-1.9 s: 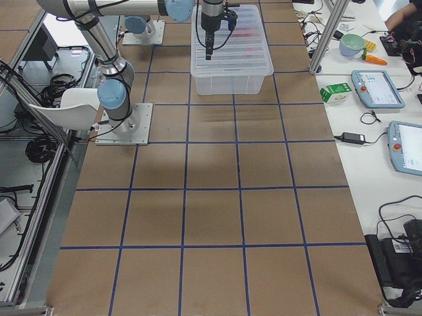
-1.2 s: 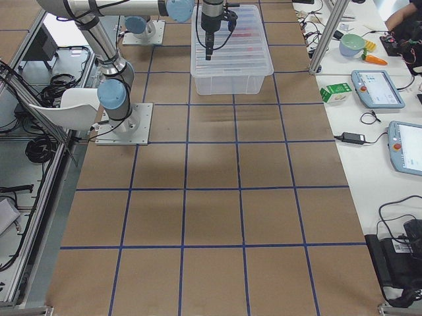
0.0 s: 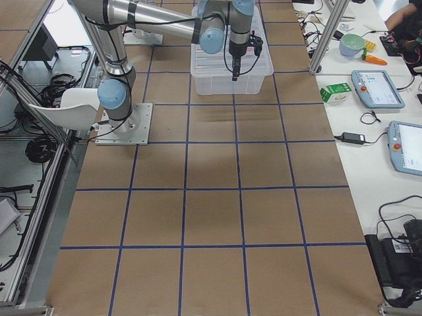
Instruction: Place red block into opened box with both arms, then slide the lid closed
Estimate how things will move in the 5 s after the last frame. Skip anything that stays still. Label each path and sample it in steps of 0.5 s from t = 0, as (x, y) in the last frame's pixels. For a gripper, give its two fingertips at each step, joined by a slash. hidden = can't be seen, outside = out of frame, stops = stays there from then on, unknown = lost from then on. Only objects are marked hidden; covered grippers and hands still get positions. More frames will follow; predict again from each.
clear plastic lid: (229, 39) (229, 39) (229, 39) (230, 41) (230, 44) (230, 47) (231, 52) (231, 56) (231, 60) stops
red block: hidden hidden hidden hidden hidden hidden (233, 2) (234, 2) (234, 3) (231, 12) (228, 20)
right gripper: (235, 81)/(235, 77) (236, 84)/(237, 80) (238, 88)/(239, 84) (239, 91)/(241, 87) (241, 94)/(242, 90) (242, 98)/(244, 94) (243, 103)/(245, 99) (244, 108)/(245, 104) (245, 113)/(246, 109) stops
left gripper: outside outside outside outside outside outside (233, 3)/(233, 0) (234, 3)/(234, 0) (234, 3)/(234, 1) (231, 13)/(231, 10) (228, 21)/(228, 18)

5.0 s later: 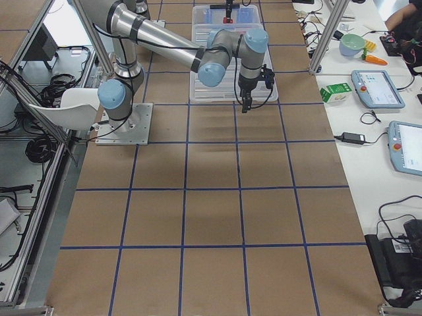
clear plastic lid: (231, 61) (230, 60) (230, 59) (229, 58) (229, 58) (229, 58) (229, 58) (229, 58) (229, 56) (229, 54) (229, 47)
right gripper: (244, 113)/(245, 109) (237, 102)/(238, 98) (230, 91)/(231, 87) (225, 85)/(227, 81) (230, 91)/(231, 87) (234, 100)/(236, 96) (238, 111)/(241, 107) (241, 119)/(246, 116) (240, 117)/(244, 113) (238, 113)/(243, 109) (237, 104)/(242, 100)

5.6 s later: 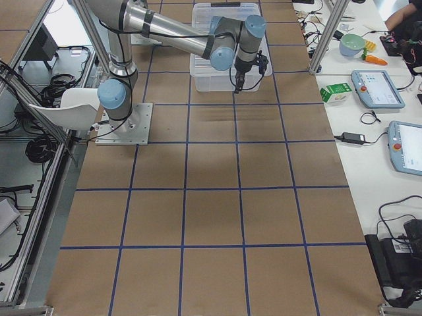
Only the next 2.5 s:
right gripper: (236, 93)/(240, 90) (236, 90)/(240, 87) (240, 81)/(243, 77) (234, 72)/(236, 68) (225, 64)/(226, 60) (216, 55)/(217, 52)

